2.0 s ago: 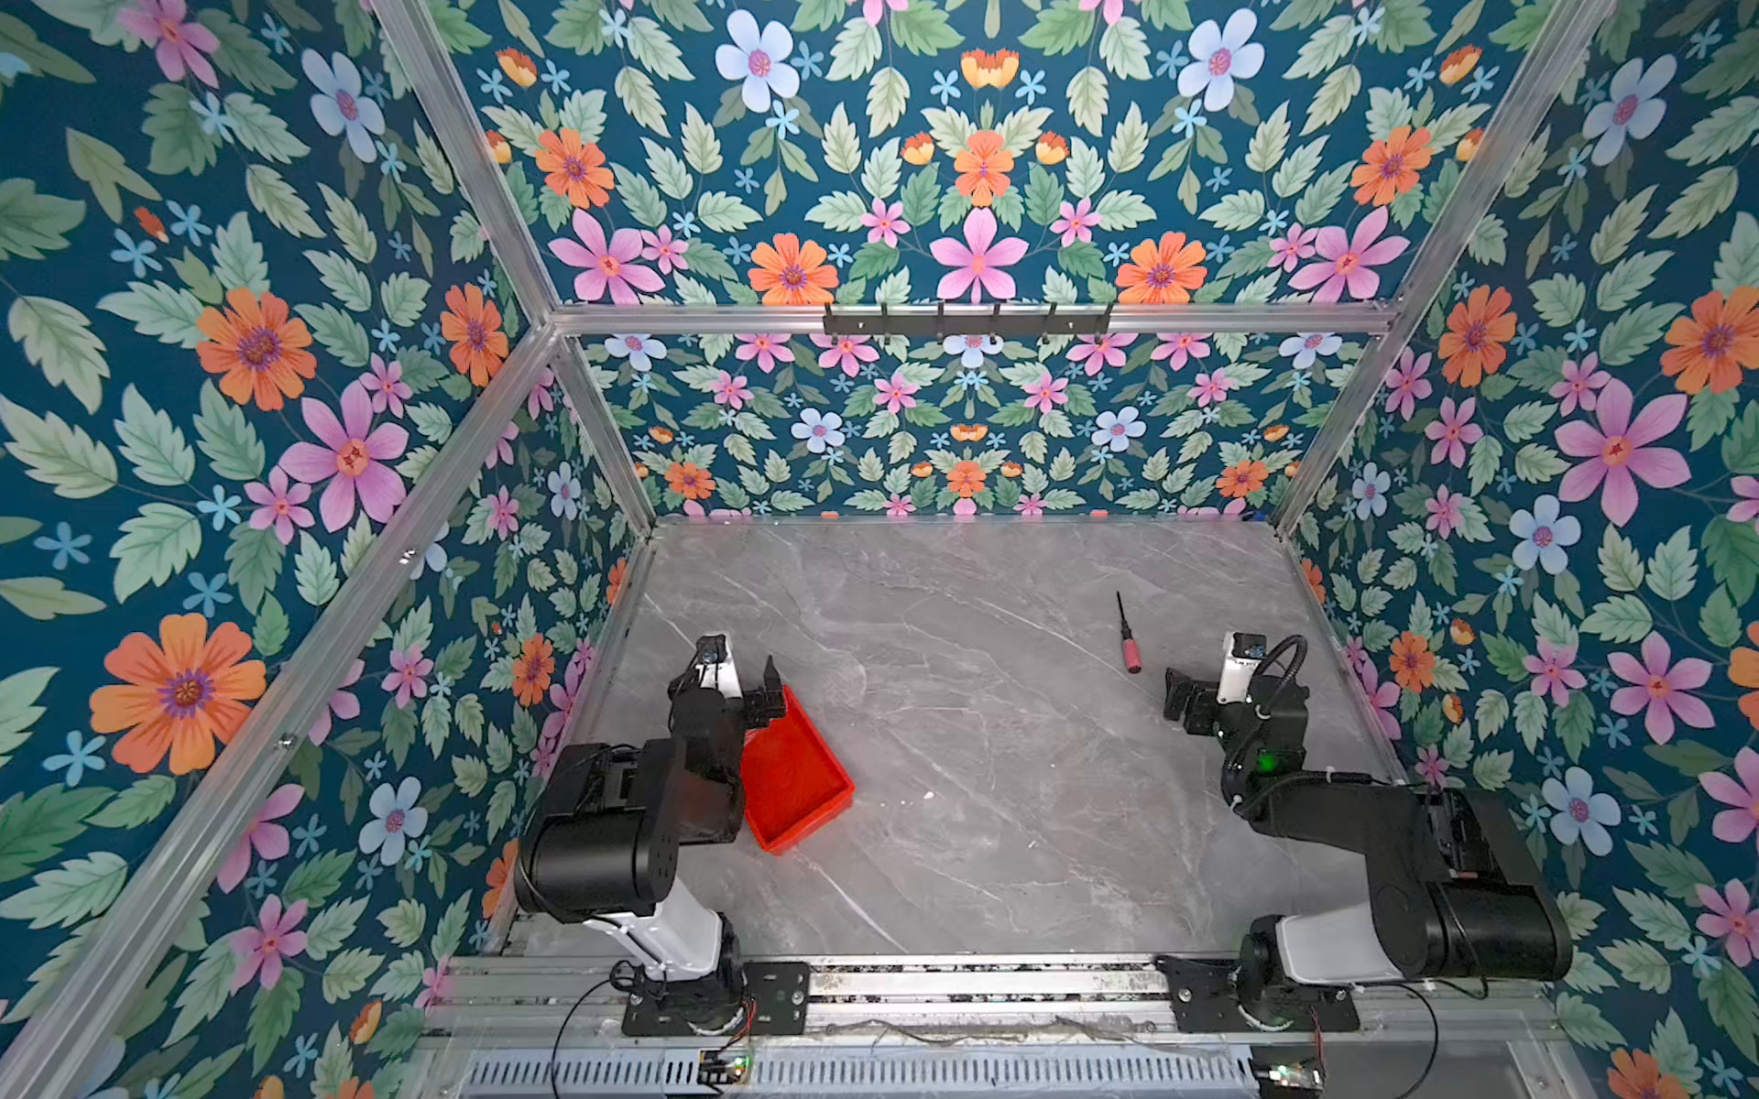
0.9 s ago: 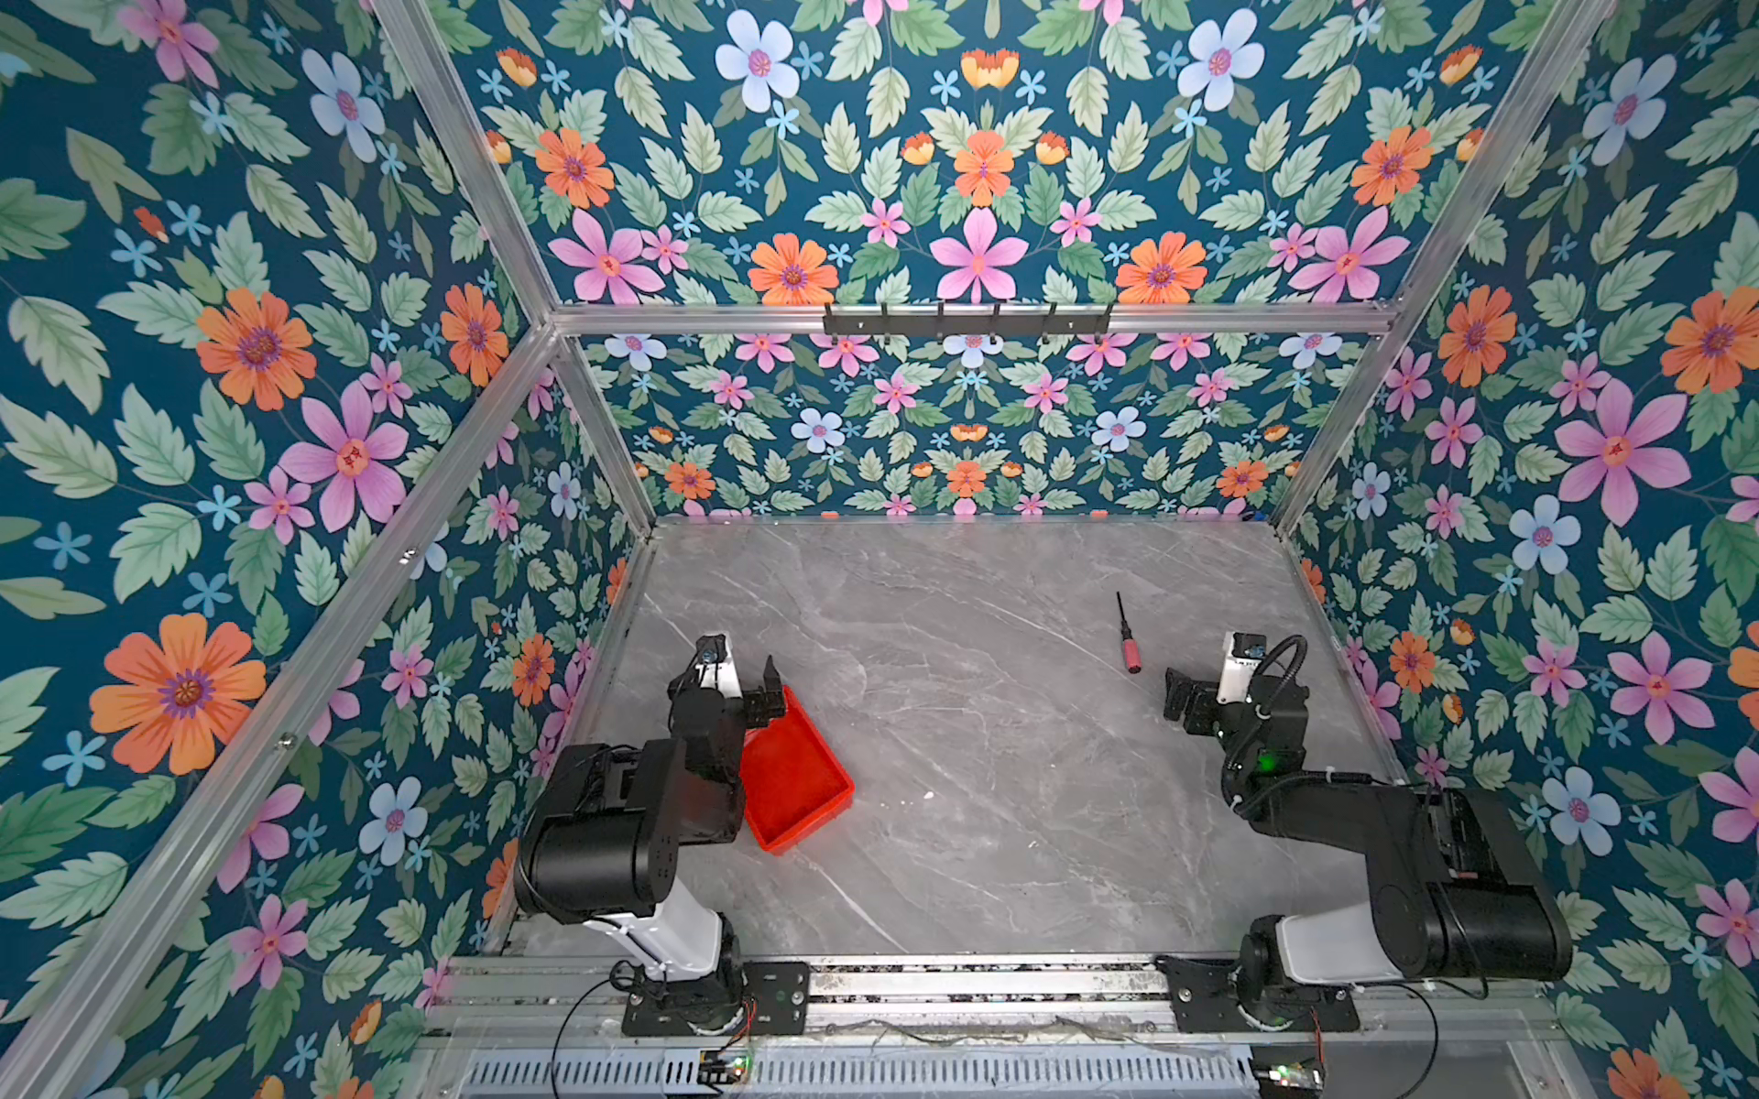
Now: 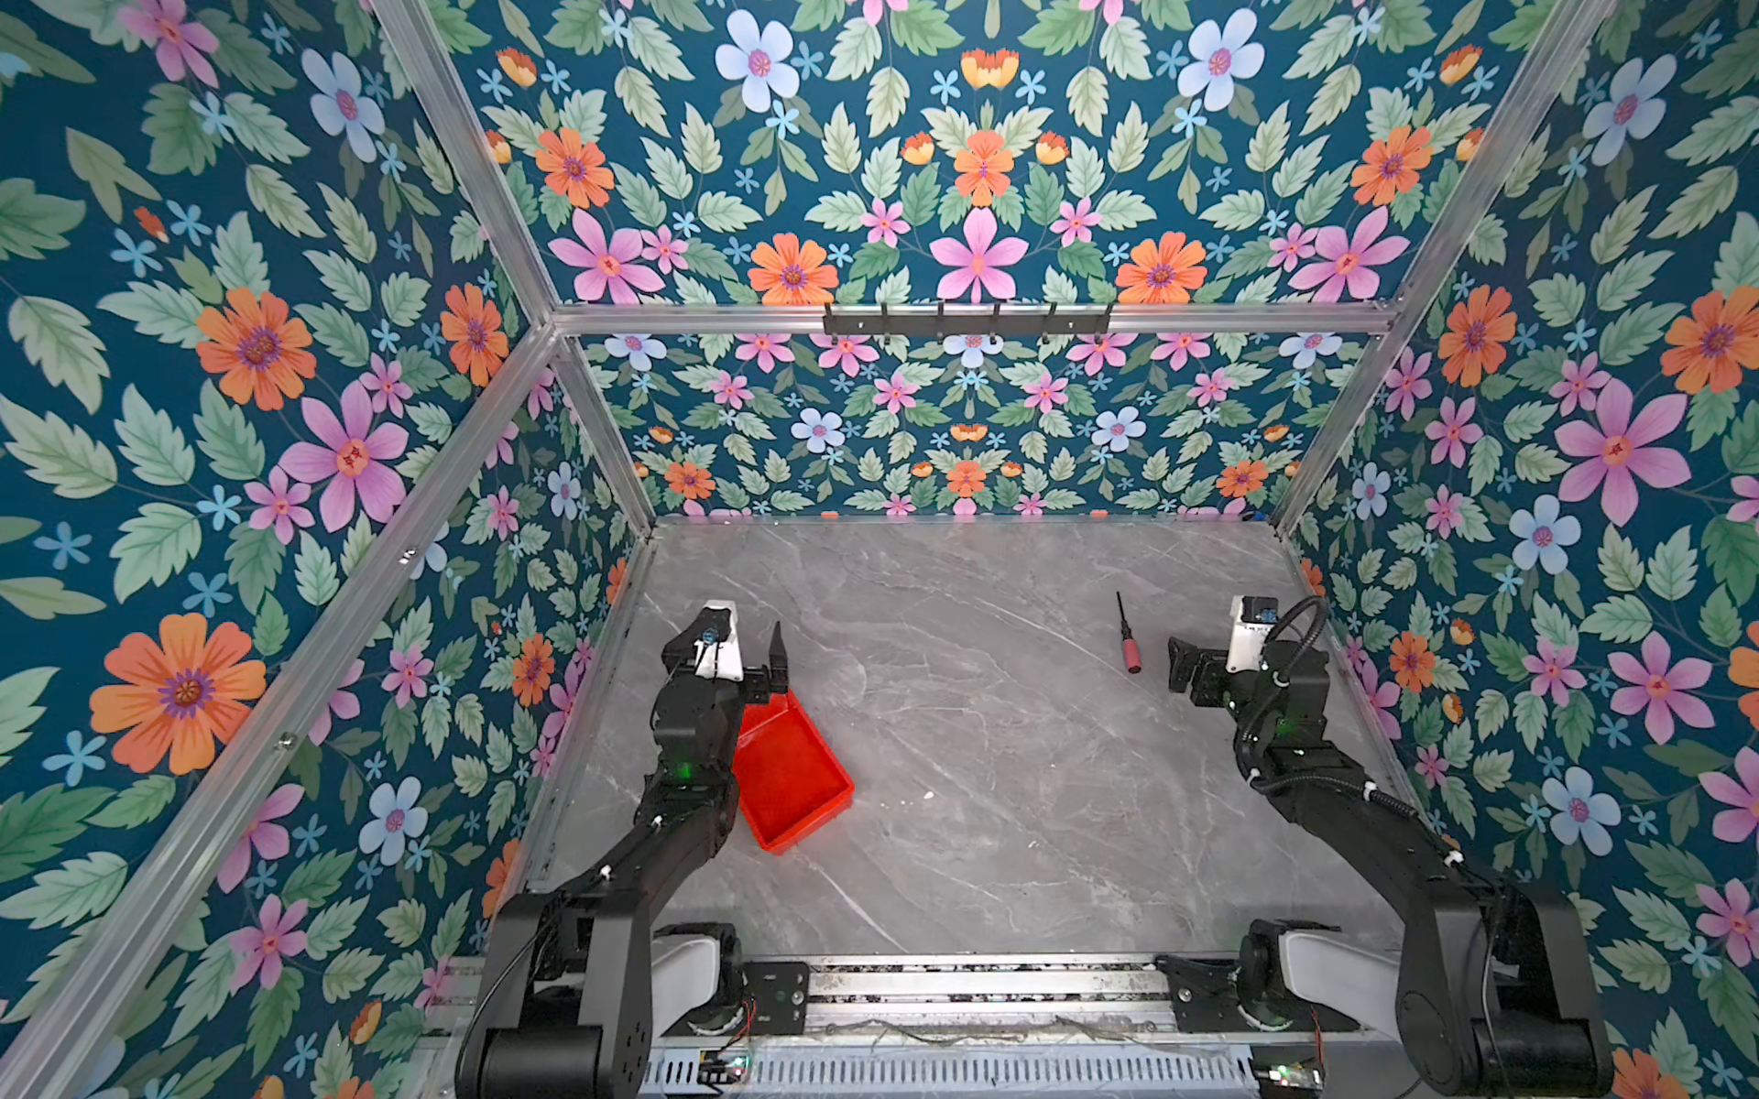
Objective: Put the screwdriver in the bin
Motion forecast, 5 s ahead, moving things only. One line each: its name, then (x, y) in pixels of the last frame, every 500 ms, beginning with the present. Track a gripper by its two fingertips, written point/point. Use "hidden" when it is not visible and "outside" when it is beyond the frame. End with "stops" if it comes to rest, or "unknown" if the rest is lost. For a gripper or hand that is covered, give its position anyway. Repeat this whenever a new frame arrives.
screwdriver with red handle: (1127, 637) (1127, 637) (1127, 637) (1131, 637) (1141, 635) (1147, 631) (1123, 614) (1053, 615) (1028, 621) (1023, 624) (1016, 629)
robot's left gripper: (704, 621)/(779, 626) (865, 633)/(925, 674) (984, 679)/(1031, 738) (1017, 695)/(1060, 759) (1014, 695)/(1058, 757) (994, 686)/(1048, 735) (971, 652)/(1025, 670) (999, 631)/(1035, 641) (1013, 625)/(1033, 629) stops
robot's right gripper: (1171, 642)/(1239, 645) (1152, 642)/(1219, 648) (1130, 647)/(1193, 658) (1124, 658)/(1157, 663) (1138, 662)/(1144, 663) (1143, 663)/(1154, 665) (1129, 657)/(1140, 657) (1063, 662)/(1071, 657) (1043, 668)/(1049, 661) stops

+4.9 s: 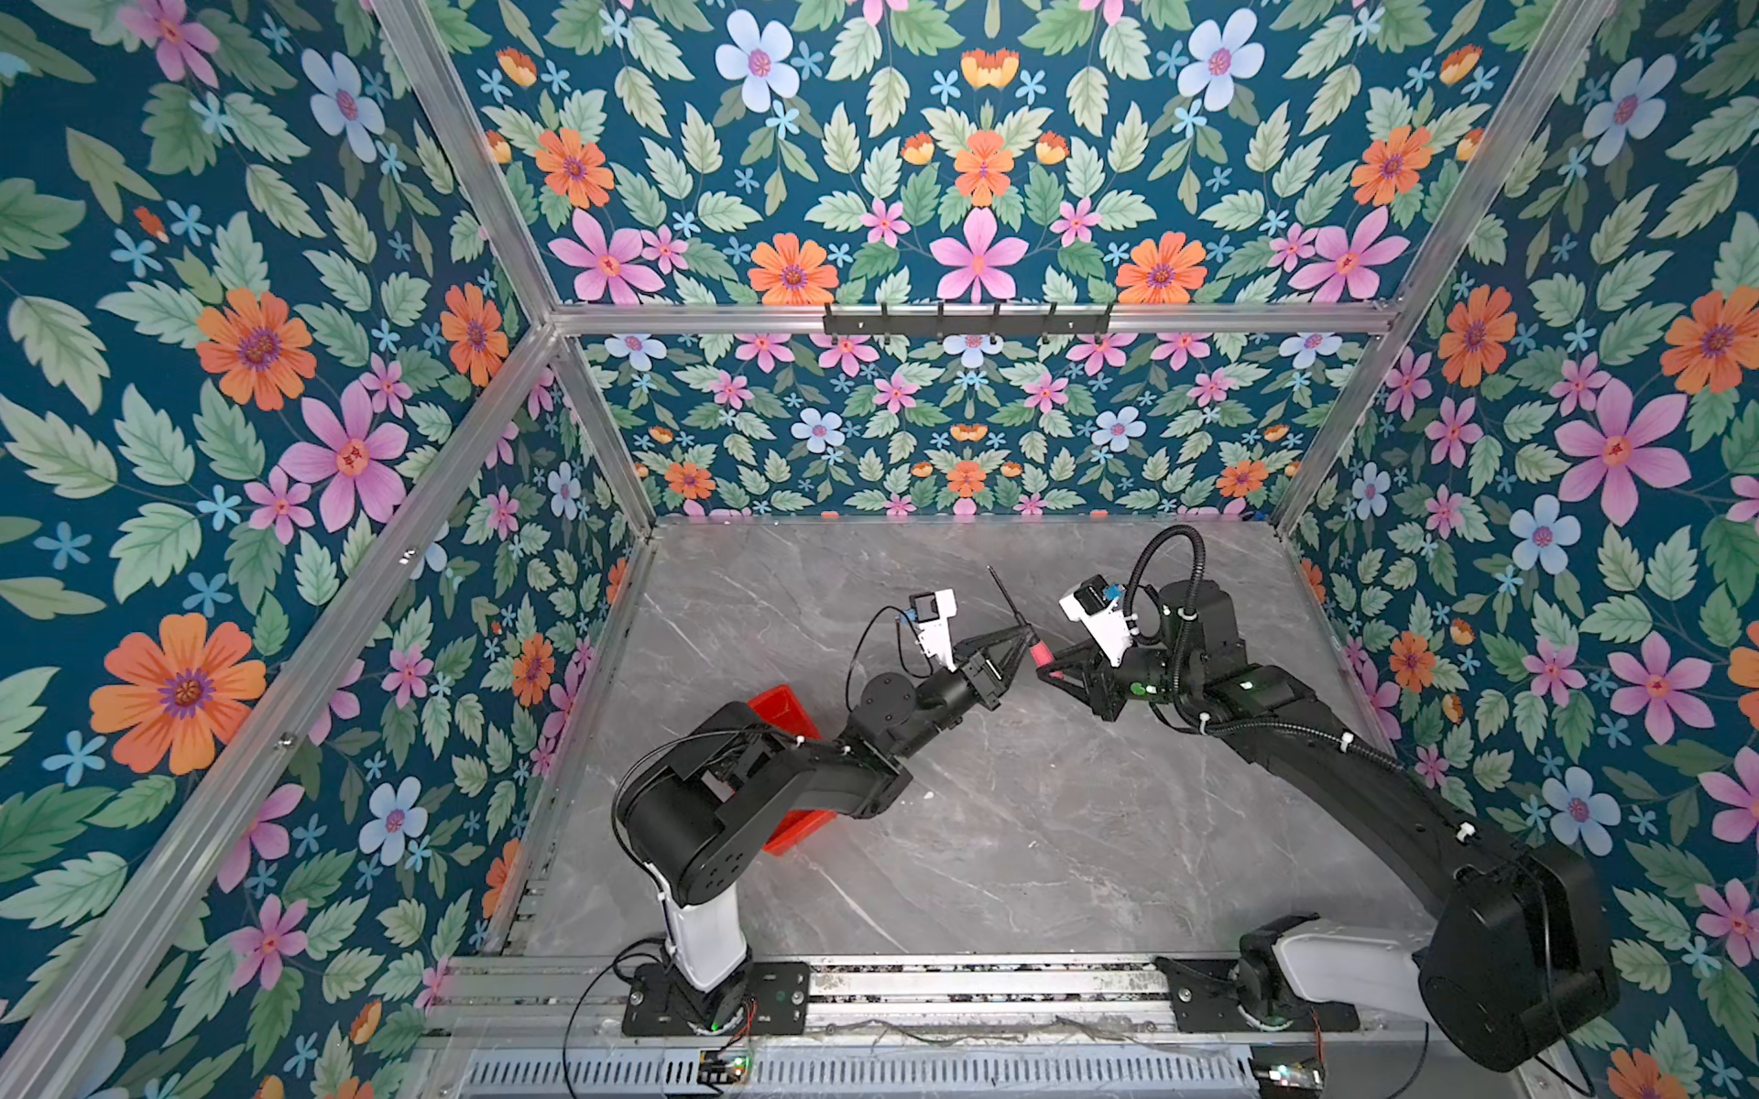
screwdriver with red handle: (1025, 624) (990, 642) (914, 663) (826, 722) (782, 759) (779, 768) stops
robot's left gripper: (1025, 627)/(1028, 628) (1004, 632)/(1008, 633) (912, 661)/(917, 659) (821, 720)/(828, 716) (781, 760)/(788, 755) (777, 776)/(798, 762) (756, 726)/(810, 696) (737, 662)/(808, 649) (707, 684)/(779, 679) (682, 675)/(752, 663) (688, 669)/(756, 657)
robot's right gripper: (1039, 671)/(1045, 663) (1029, 692)/(1056, 651) (996, 720)/(1023, 658) (930, 743)/(947, 671) (907, 758)/(921, 684) (907, 756)/(922, 681) (966, 697)/(997, 633) (1050, 660)/(1102, 624) (1154, 670)/(1221, 666) (1161, 689)/(1226, 691) (1167, 675)/(1232, 679)

